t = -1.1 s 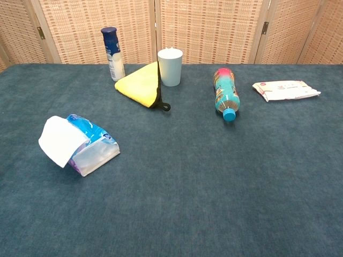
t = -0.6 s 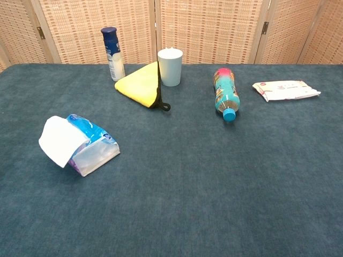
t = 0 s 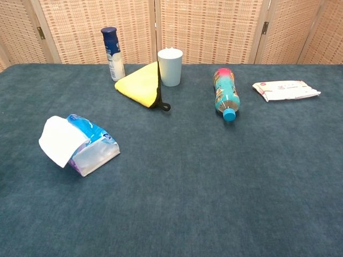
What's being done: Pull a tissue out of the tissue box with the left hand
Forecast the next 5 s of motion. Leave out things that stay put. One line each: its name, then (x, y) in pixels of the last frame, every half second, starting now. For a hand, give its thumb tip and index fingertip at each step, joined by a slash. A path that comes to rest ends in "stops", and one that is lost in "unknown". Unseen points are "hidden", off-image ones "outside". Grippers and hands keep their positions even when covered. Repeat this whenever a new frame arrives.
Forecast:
white tissue: (62, 140) (62, 140) (62, 140) (62, 141) (61, 138) (59, 133) (52, 118) (45, 92) (35, 103) (12, 146) (1, 169)
blue plastic tissue pack: (88, 146) (88, 146) (88, 146) (88, 146) (88, 146) (87, 147) (84, 150) (81, 153) stops
five-fingered robot hand: outside (12, 161)/(30, 92) (32, 169)/(57, 106) (52, 173)/(74, 120) (60, 164)/(80, 133) (54, 136)/(68, 132) (48, 105)/(59, 116) (32, 70)/(42, 73) (13, 55)/(16, 49) outside outside

